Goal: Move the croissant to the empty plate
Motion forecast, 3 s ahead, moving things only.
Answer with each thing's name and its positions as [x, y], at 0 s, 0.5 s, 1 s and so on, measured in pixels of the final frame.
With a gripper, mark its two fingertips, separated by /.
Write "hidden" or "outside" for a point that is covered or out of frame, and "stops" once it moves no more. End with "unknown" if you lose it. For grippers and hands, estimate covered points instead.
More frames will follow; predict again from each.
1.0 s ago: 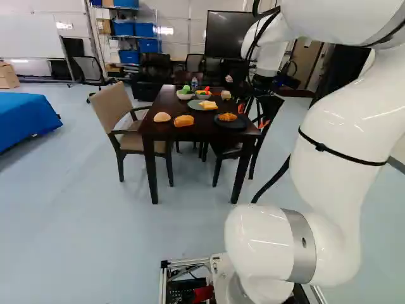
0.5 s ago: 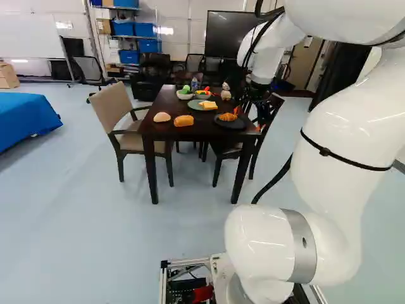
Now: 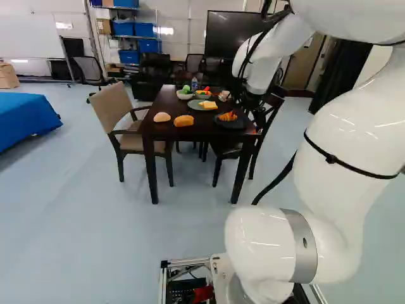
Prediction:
robot's right gripper: [232, 119]/[253, 135] [226, 123]/[248, 137] [220, 127]/[243, 138] [215, 131]/[240, 139] [212, 135]/[238, 139] [210, 138]/[237, 139] [209, 139]/[236, 139]

